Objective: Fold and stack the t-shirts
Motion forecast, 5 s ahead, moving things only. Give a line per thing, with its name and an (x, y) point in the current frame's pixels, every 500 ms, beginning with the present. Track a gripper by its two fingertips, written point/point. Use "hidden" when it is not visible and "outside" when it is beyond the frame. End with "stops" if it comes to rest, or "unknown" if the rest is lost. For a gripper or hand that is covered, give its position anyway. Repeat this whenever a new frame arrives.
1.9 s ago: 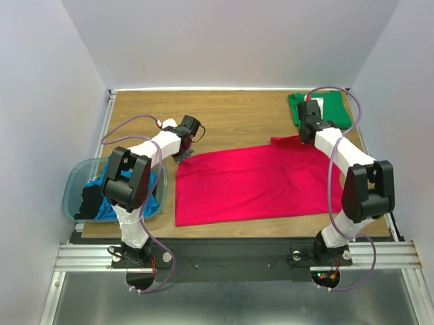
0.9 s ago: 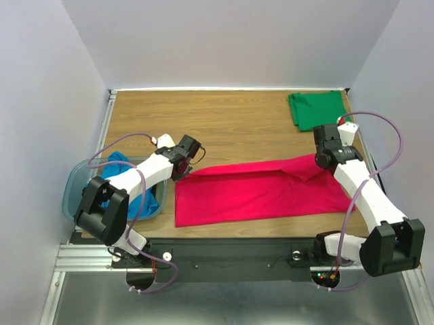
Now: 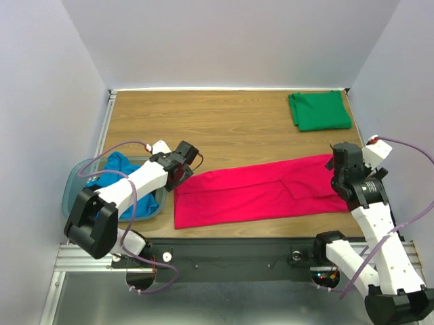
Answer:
red t-shirt: (263, 192) (263, 192) (249, 187) (244, 173) (244, 160) (244, 160) (243, 161) (243, 161) (243, 163) (243, 165) (242, 158)
robot's left gripper: (171, 185)/(184, 175) (185, 177)/(204, 167) (194, 190)/(213, 181) (211, 203)/(230, 194) (225, 206)/(244, 197) (224, 220)/(246, 214) (203, 227)/(223, 220) (215, 219)/(220, 217) (220, 223)/(220, 223) (219, 224)/(219, 224) (220, 217)/(220, 217)
robot's right gripper: (341, 162)/(364, 179) (308, 164)/(330, 176) (281, 162)/(301, 170) (235, 126)/(254, 127) (227, 108)/(244, 108) (227, 103)/(245, 103) (252, 108)/(273, 110) (267, 198)/(287, 205) (265, 221)/(282, 229) (263, 237)/(273, 240) (260, 213)/(260, 213)

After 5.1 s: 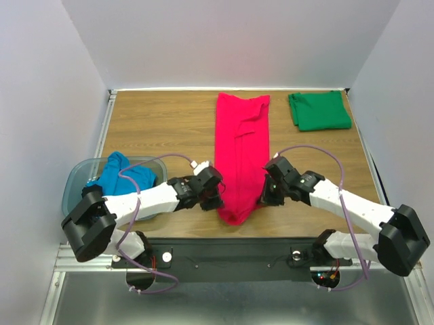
red t-shirt: (242, 156) (242, 143) (243, 138) (243, 136) (243, 135) (243, 135) (243, 135) (243, 135) (245, 146) (245, 166) (245, 151)
robot's left gripper: (223, 205)/(223, 205) (220, 163)/(220, 163) (218, 141)/(218, 141) (219, 128)/(219, 128) (219, 126)/(219, 126) (207, 133)/(226, 127) (206, 160)/(222, 154) (213, 169)/(220, 166) (220, 174)/(220, 174) (224, 199)/(224, 199) (222, 158)/(222, 158)
robot's right gripper: (259, 203)/(259, 203) (260, 161)/(260, 161) (266, 146)/(266, 146) (265, 137)/(265, 137) (265, 137)/(265, 137) (254, 136)/(273, 143) (263, 161)/(276, 166) (264, 169)/(271, 173) (269, 180)/(269, 180) (278, 196)/(278, 196) (283, 155)/(283, 155)

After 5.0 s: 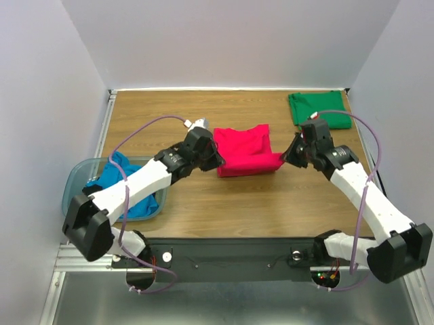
red t-shirt: (245, 152) (244, 147) (244, 143) (244, 142) (244, 142) (243, 142) (250, 133) (275, 117) (301, 105) (312, 98) (317, 100)
robot's left gripper: (223, 161)/(223, 161) (216, 133)/(216, 133) (217, 124)/(222, 122) (199, 135)/(219, 127) (179, 175)/(199, 166) (167, 187)/(187, 176) (165, 188)/(184, 177) (164, 186)/(185, 175) (166, 181)/(187, 171) (165, 180)/(186, 169) (166, 177)/(186, 166)
robot's right gripper: (283, 157)/(283, 158) (275, 131)/(275, 131) (271, 123)/(275, 125) (266, 132)/(284, 140) (260, 144)/(275, 150) (260, 144)/(263, 145) (266, 136)/(266, 136) (293, 98)/(293, 98) (320, 86)/(320, 86) (336, 78)/(337, 78) (336, 90)/(336, 90)

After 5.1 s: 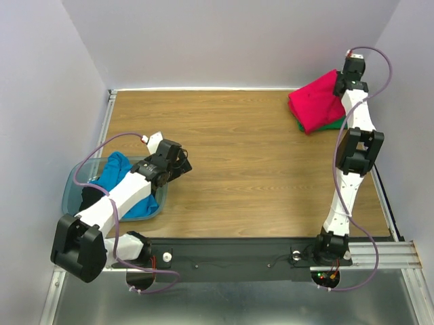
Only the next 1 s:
red t-shirt: (317, 102) (325, 107) (325, 107)
robot's right gripper: (343, 91)/(343, 91) (340, 98)/(360, 105) (323, 97)/(343, 107)

